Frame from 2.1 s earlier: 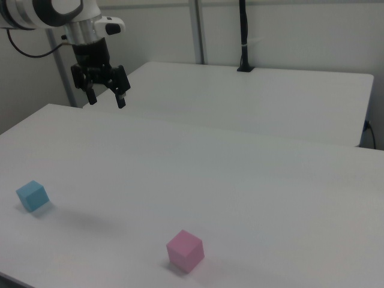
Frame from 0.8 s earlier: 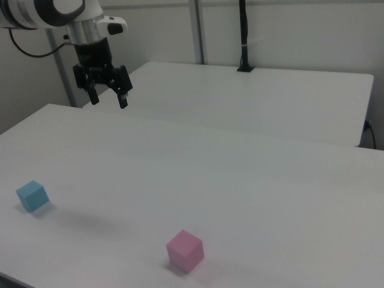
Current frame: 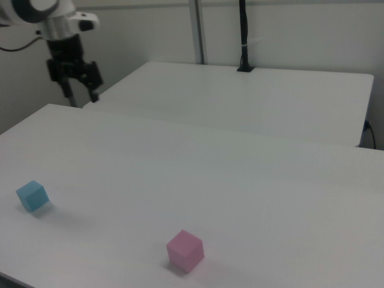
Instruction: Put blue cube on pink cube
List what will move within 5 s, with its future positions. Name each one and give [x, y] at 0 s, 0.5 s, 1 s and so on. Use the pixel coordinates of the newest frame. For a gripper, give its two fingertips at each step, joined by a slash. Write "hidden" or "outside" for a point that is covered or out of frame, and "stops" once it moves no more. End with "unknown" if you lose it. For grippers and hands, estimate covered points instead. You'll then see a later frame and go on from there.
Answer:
blue cube: [32, 196] [32, 196] [32, 196] [32, 196] [32, 196] [32, 196] [33, 196] [33, 196] [32, 179] [31, 153] [29, 128]
gripper: [95, 102]/[71, 98] [28, 104]/[7, 99] [13, 131]/outside [25, 176]/[9, 167] [39, 192]/[25, 183] [31, 201]/[18, 191] [34, 202]/[21, 193] [37, 204]/[27, 197] [38, 199]/[29, 193] [44, 174]/[34, 169] [31, 134]/[20, 130]

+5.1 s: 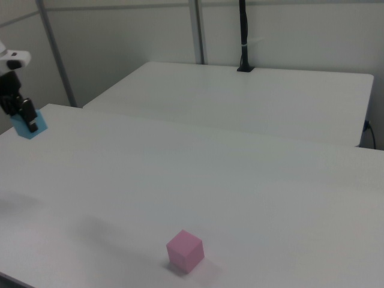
blue cube: [29, 124] [78, 129] [126, 134] [154, 150] [166, 176] [173, 196] [179, 216] [182, 225] [183, 229] [185, 232] [186, 233]
gripper: [35, 131]/[24, 127] [95, 128]/[82, 124] [145, 138]/[129, 133] [167, 160]/[150, 154] [176, 183]/[159, 175] [187, 216]/[171, 206] [187, 233]/[171, 223] [194, 237]/[178, 227] [197, 240]/[180, 231] [194, 244]/[177, 234] [197, 244]/[172, 230]

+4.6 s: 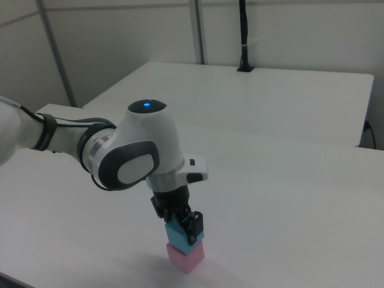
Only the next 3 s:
gripper: [194, 244]/[177, 234] [197, 245]/[171, 230] [195, 246]/[169, 230] [193, 224]/[165, 209] [168, 160]/[141, 151] [146, 130]/[120, 124] [132, 113]/[107, 109]

